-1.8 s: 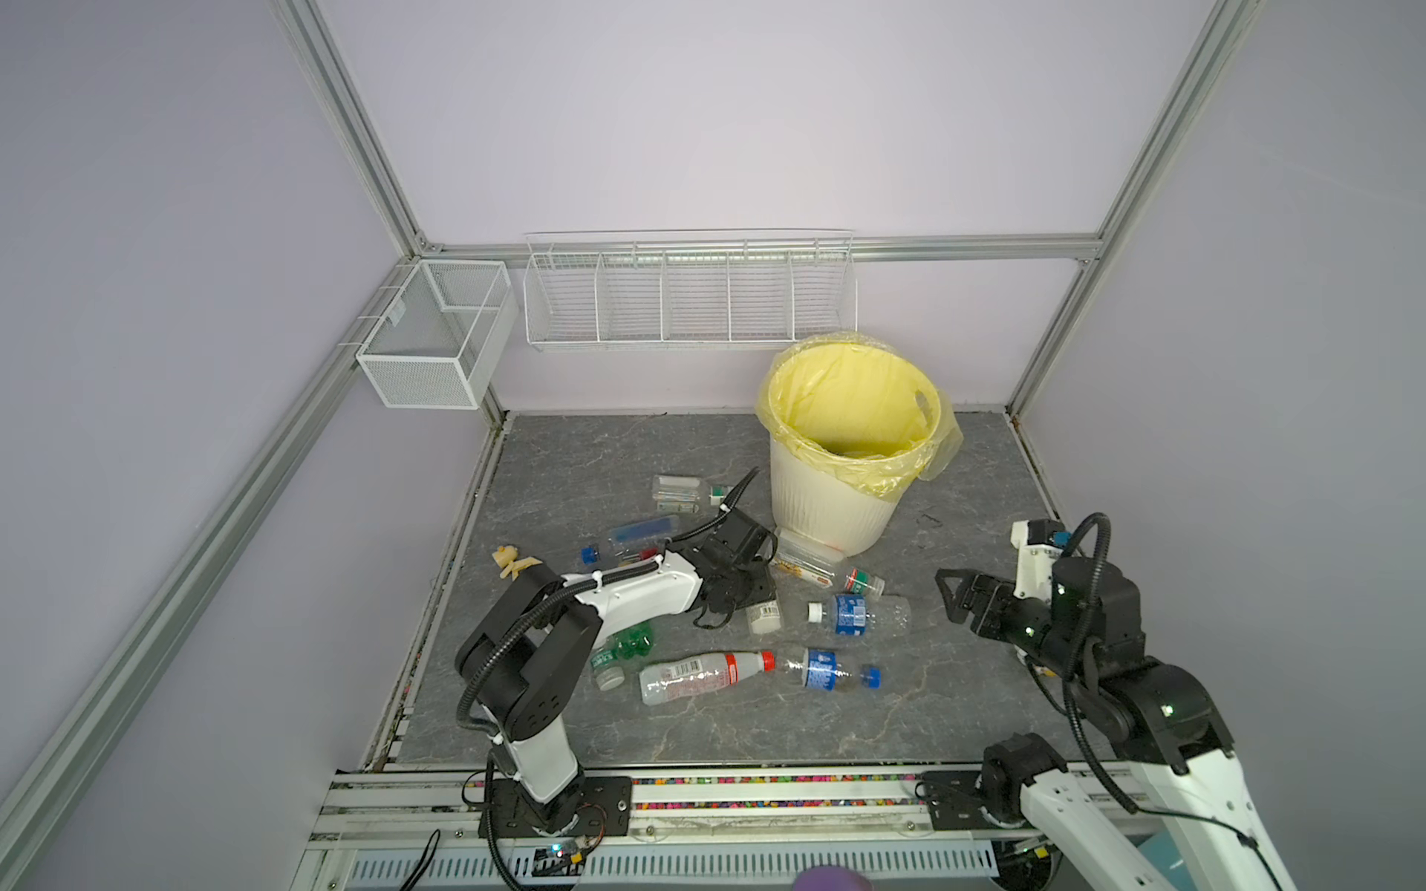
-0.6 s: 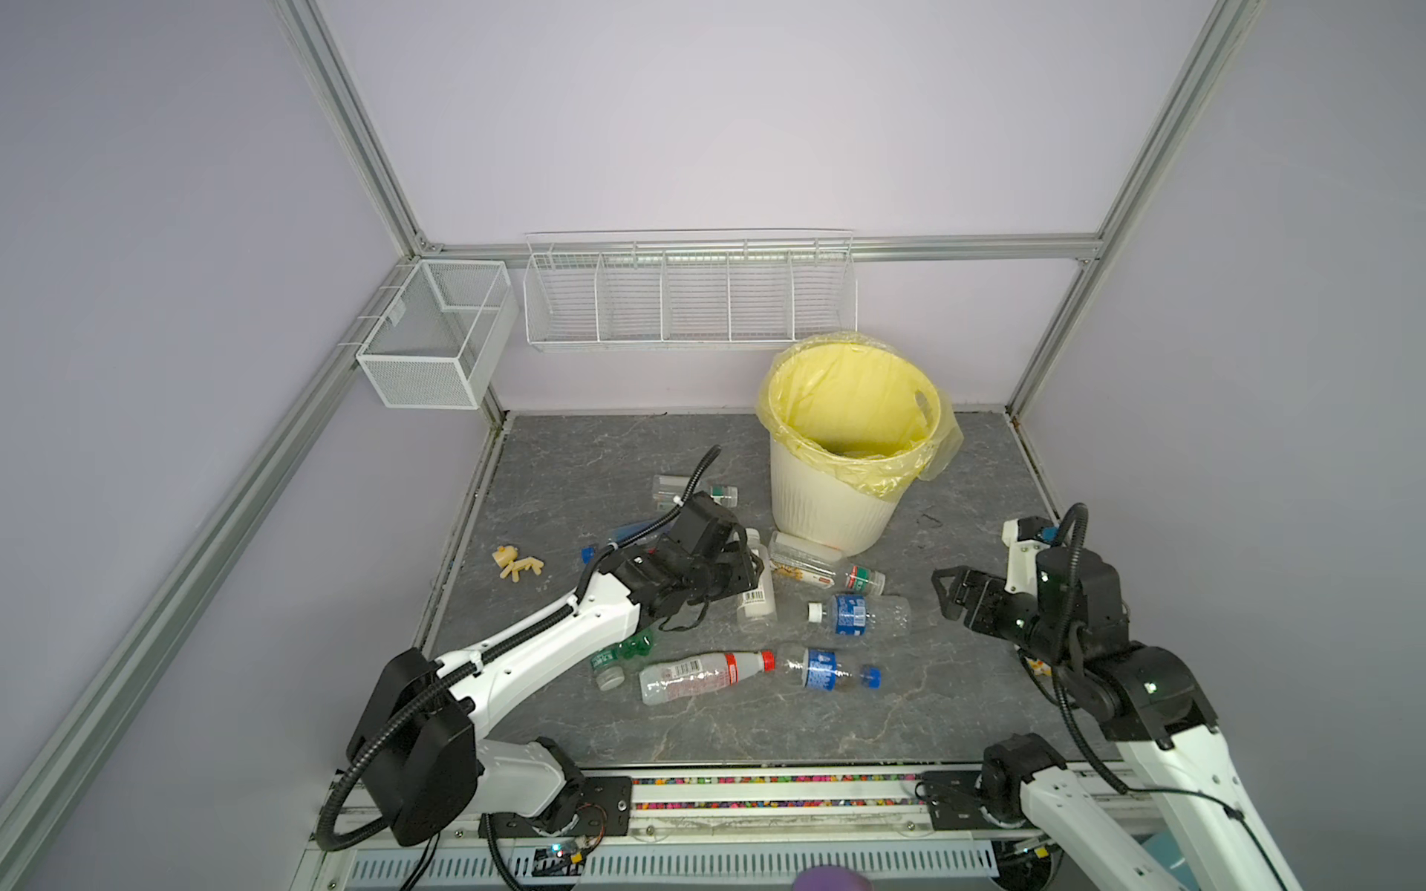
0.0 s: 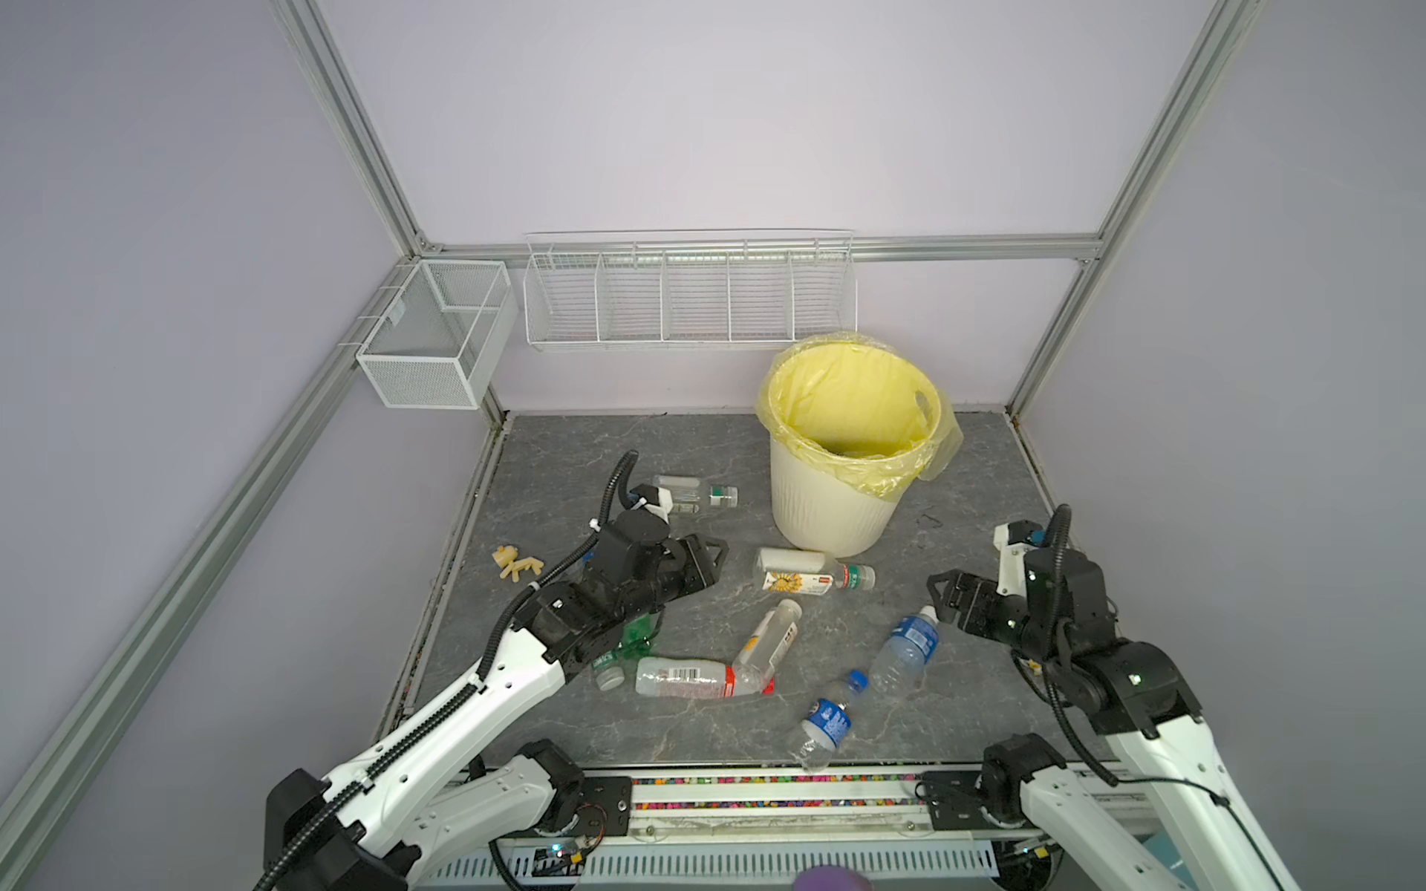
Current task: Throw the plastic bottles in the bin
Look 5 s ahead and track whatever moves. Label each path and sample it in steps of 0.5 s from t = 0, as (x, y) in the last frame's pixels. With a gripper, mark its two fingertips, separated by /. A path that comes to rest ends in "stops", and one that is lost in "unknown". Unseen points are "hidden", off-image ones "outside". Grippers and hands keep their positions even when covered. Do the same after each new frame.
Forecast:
blue-label water bottle with white cap: (905, 653) (899, 667) (894, 675) (893, 675) (897, 674) (904, 656) (927, 592) (947, 523) (963, 503) (940, 451) (913, 401)
small bottle with white and orange label: (769, 642) (779, 662) (776, 671) (760, 668) (749, 668) stops
robot's left gripper: (702, 555)/(725, 546) (698, 575)/(734, 564) (708, 587)/(752, 577) (726, 607)/(770, 600) (712, 613)/(758, 606) (699, 603)/(746, 595) (684, 595)/(733, 586) (673, 595)/(730, 584) (666, 599)/(723, 587) (653, 600)/(711, 587) (640, 605)/(698, 589)
robot's right gripper: (929, 581)/(978, 595) (926, 585)/(974, 600) (915, 605)/(963, 620) (887, 632)/(931, 647) (876, 645)/(919, 655) (888, 639)/(918, 647) (916, 559)/(948, 566) (945, 491)/(979, 497) (949, 455)/(981, 460) (964, 474)/(994, 479) (865, 318)/(915, 331)

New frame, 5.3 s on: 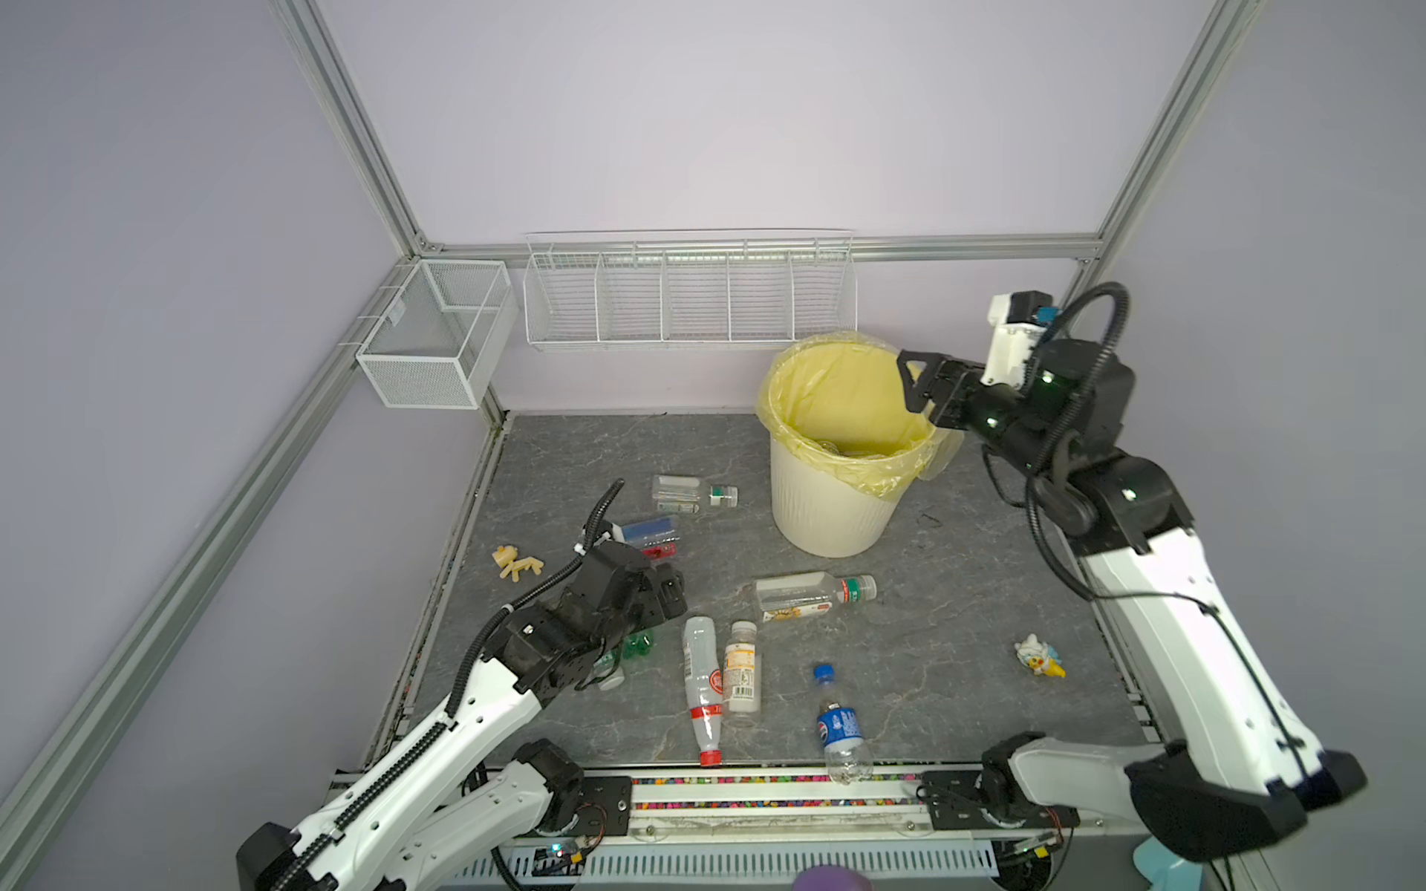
clear bottle with green label: (602, 648) (602, 648) (602, 648) (602, 648) (602, 648) (602, 648) (602, 648) (602, 648) (602, 648) (614, 638) (630, 625)
robot's left gripper: (623, 599)/(680, 579) (603, 593)/(659, 564) (561, 600)/(612, 559) (553, 609)/(606, 571) (556, 621)/(607, 587) (560, 628)/(607, 597) (564, 631)/(601, 609) (563, 630)/(592, 613) (568, 626)/(596, 609) (582, 615)/(609, 597) (598, 597)/(623, 578)
robot's right gripper: (901, 356)/(952, 366) (911, 470)/(959, 474) (922, 533)/(968, 535) (914, 560)/(960, 559) (903, 572)/(948, 570) (907, 575)/(952, 572) (912, 578)/(957, 575) (912, 578)/(957, 578) (907, 583)/(951, 589) (902, 597)/(947, 605) (901, 607)/(947, 616)

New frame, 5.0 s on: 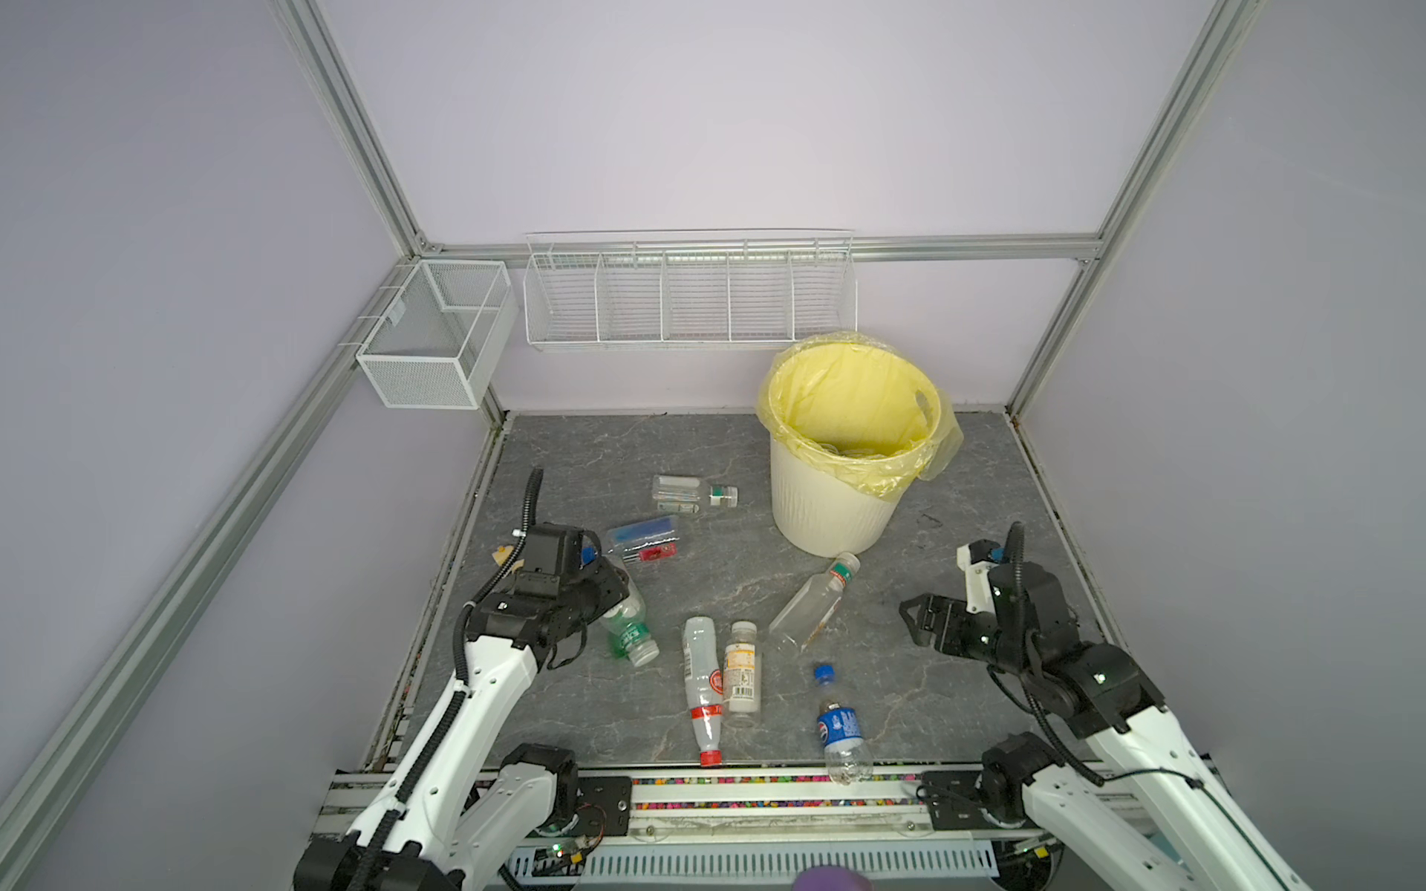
clear bottle with green label: (631, 624) (647, 599) (671, 554) (710, 489) (710, 489) (754, 463) (811, 427) hidden hidden hidden hidden
robot's left gripper: (599, 596)/(624, 578) (617, 571)/(640, 553) (644, 528)/(663, 509) (688, 467)/(707, 449) (694, 460)/(715, 443) (676, 493)/(700, 477) (785, 345)/(818, 320) (771, 366)/(814, 327) (699, 421)/(746, 392) (683, 466)/(732, 446) (678, 513)/(728, 498)

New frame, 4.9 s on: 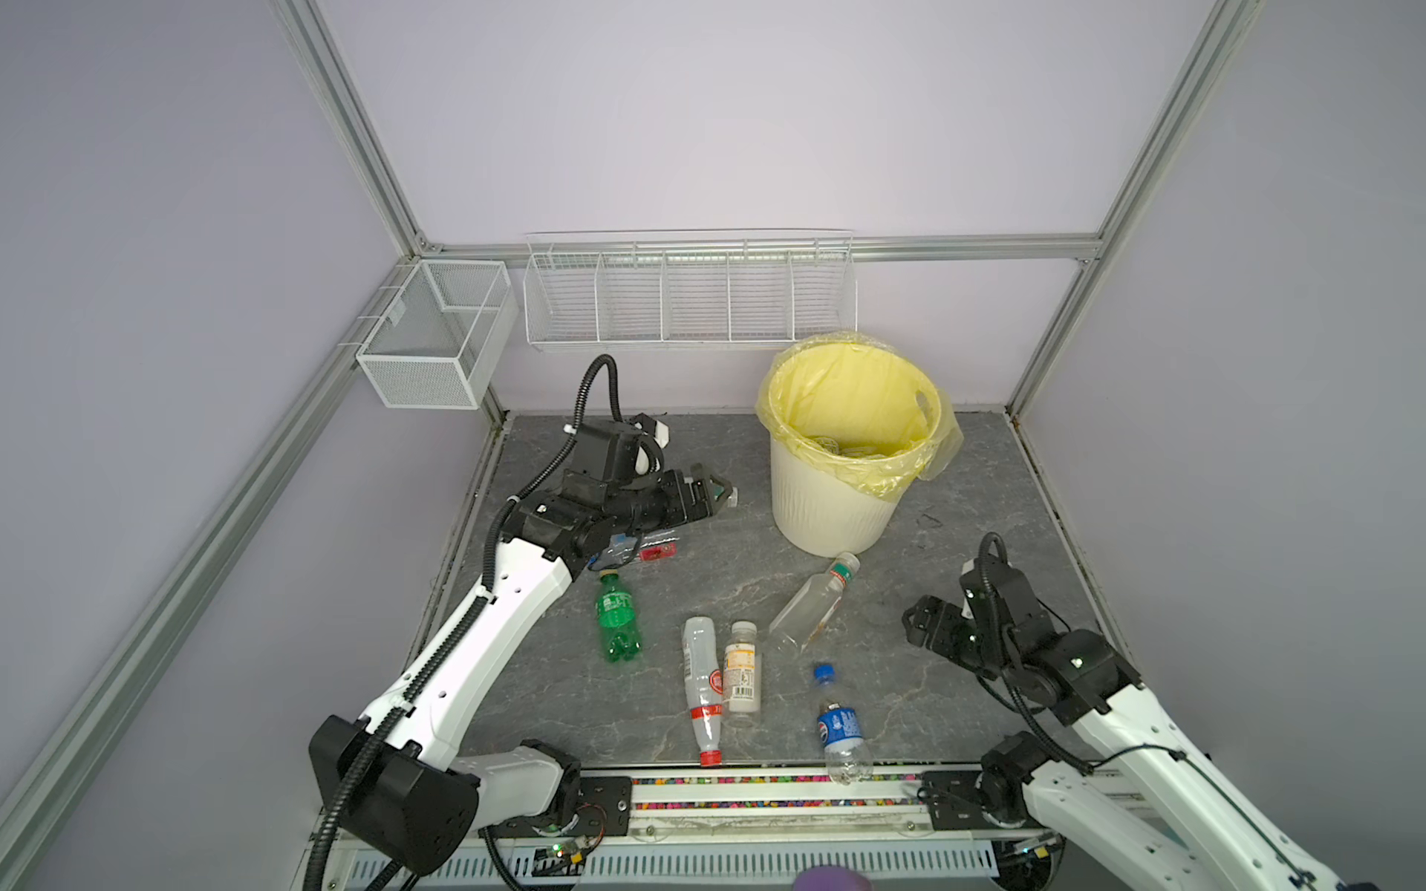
Pepsi bottle with blue cap: (838, 726) (838, 726) (838, 726) (838, 726) (839, 726) (842, 726) (843, 724) (844, 721) (851, 706) (878, 664) (911, 637)
robot's left gripper: (680, 505)/(730, 489) (664, 549)/(715, 533) (655, 589)/(704, 571) (650, 597)/(700, 578) (637, 600)/(691, 582) stops
robot's right gripper: (904, 617)/(952, 639) (873, 636)/(922, 653) (844, 664)/(897, 672) (808, 670)/(862, 671) (807, 684)/(862, 685) (814, 703)/(870, 702) (804, 703)/(860, 702) (818, 706)/(853, 704) (829, 685)/(862, 685) (860, 648)/(891, 654) (897, 613)/(927, 622)

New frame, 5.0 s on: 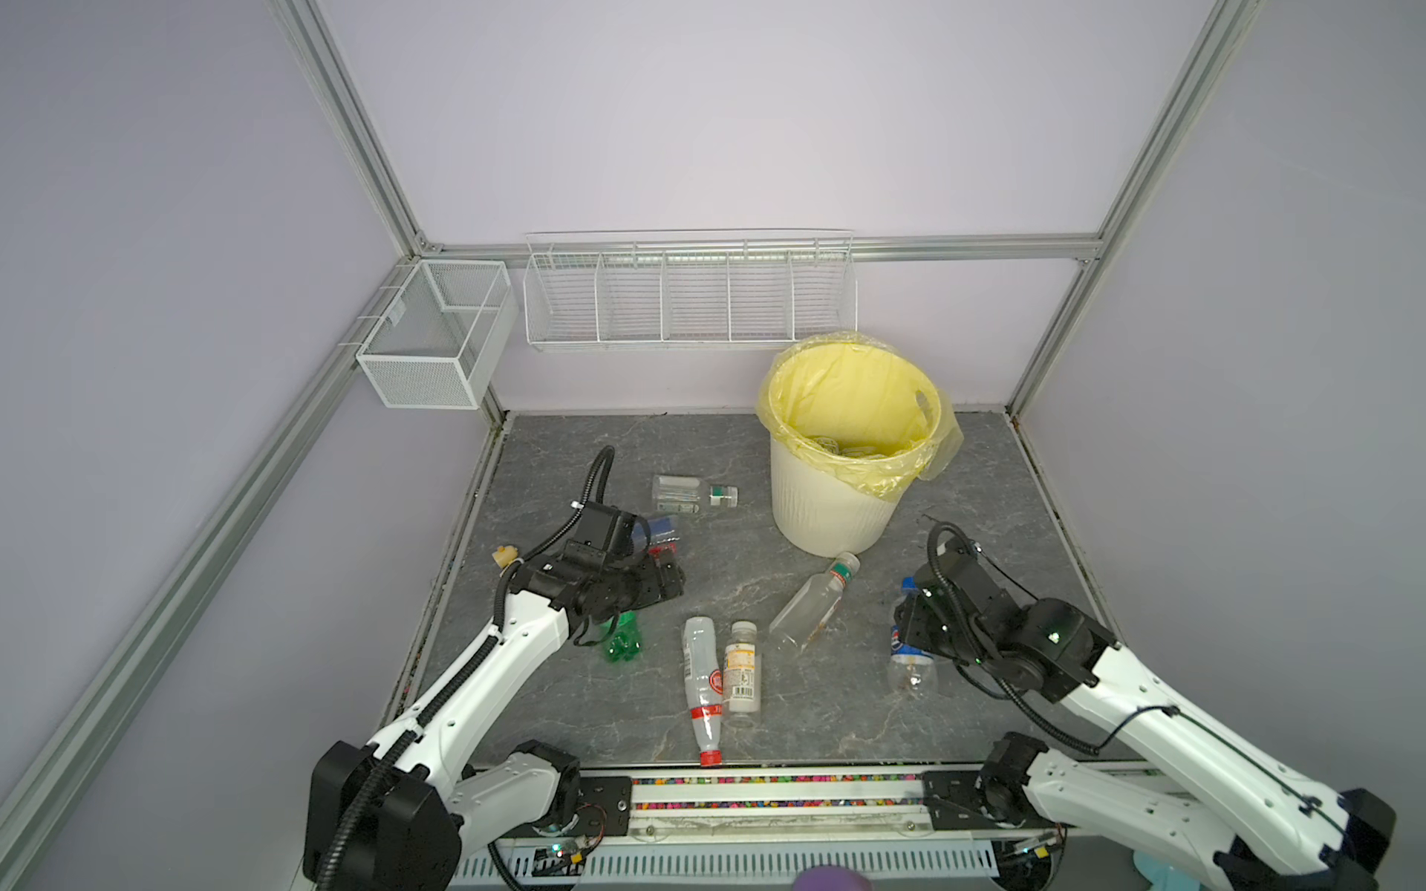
Pepsi bottle with blue cap: (911, 637) (912, 585) (913, 532) (942, 492) (980, 555) (891, 370) (869, 443) hidden hidden hidden hidden
robot's left gripper: (628, 598)/(682, 578) (622, 597)/(676, 576) (623, 598)/(677, 576) (622, 598)/(676, 577) (620, 605)/(673, 582) (621, 599)/(673, 573) (613, 596)/(665, 570) (625, 609)/(673, 582) (631, 617)/(677, 584) (617, 628)/(664, 591) (599, 601)/(652, 568)
robot's right gripper: (897, 613)/(927, 622) (892, 555)/(920, 564) (905, 505)/(932, 515) (936, 465)/(965, 475) (969, 526)/(998, 532) (877, 334)/(929, 344) (916, 370)/(969, 380) (891, 478)/(941, 482) (880, 538)/(926, 537) (872, 580)/(917, 578) (867, 586)/(910, 585)

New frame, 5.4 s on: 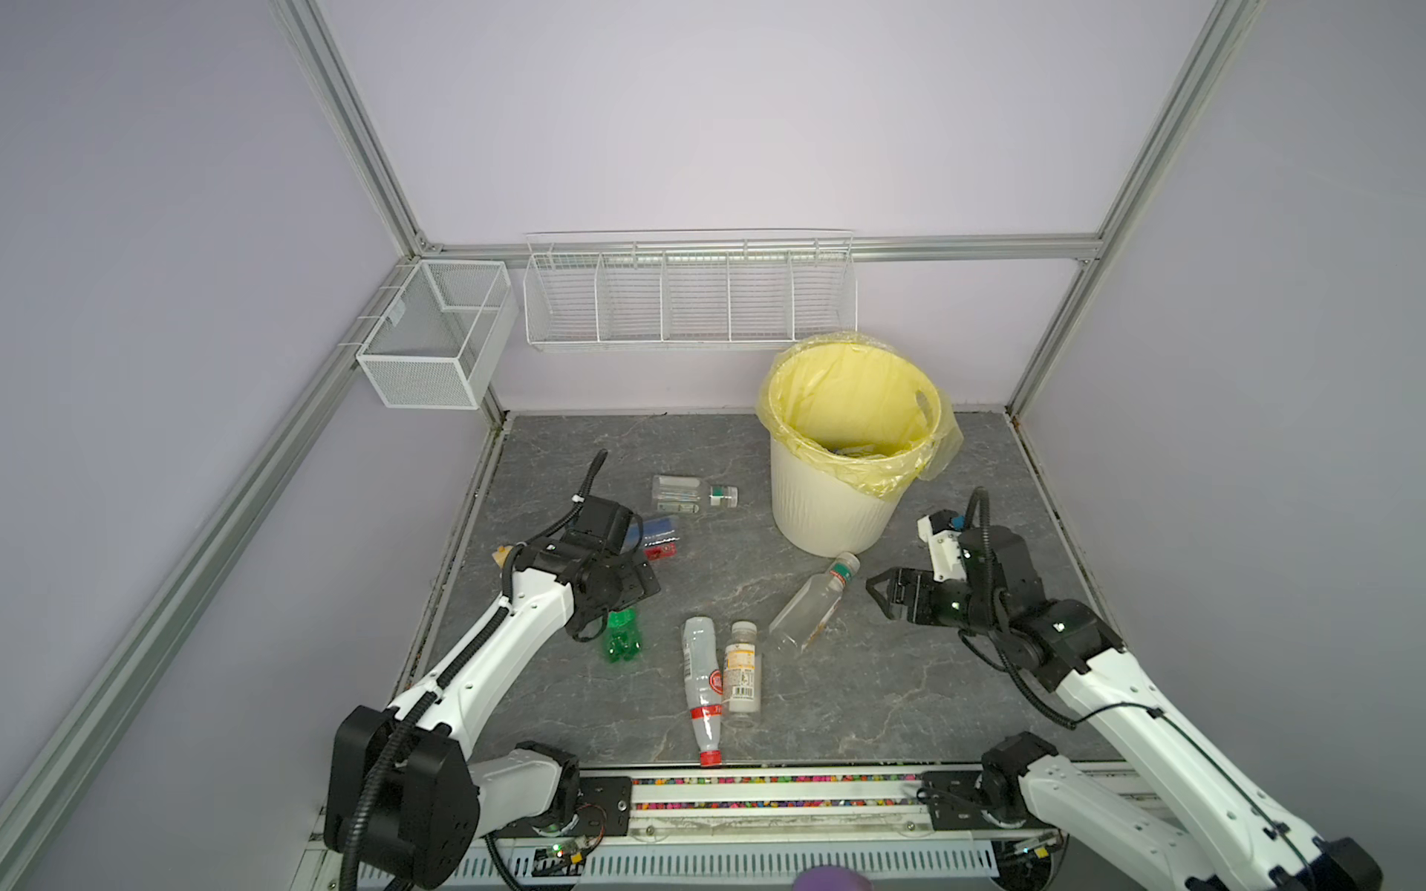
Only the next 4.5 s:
green soda bottle: (622, 617) (622, 617) (622, 617) (626, 615) (631, 608) (630, 610) (626, 617) (623, 612) (624, 583) (633, 546)
robot's left gripper: (591, 613)/(647, 584) (591, 639)/(647, 613) (597, 647)/(648, 620) (610, 647)/(645, 627) (616, 637)/(646, 621) (616, 639)/(646, 622) (611, 648)/(641, 632) (608, 643)/(639, 627) (606, 613)/(637, 597) (631, 575)/(660, 560)

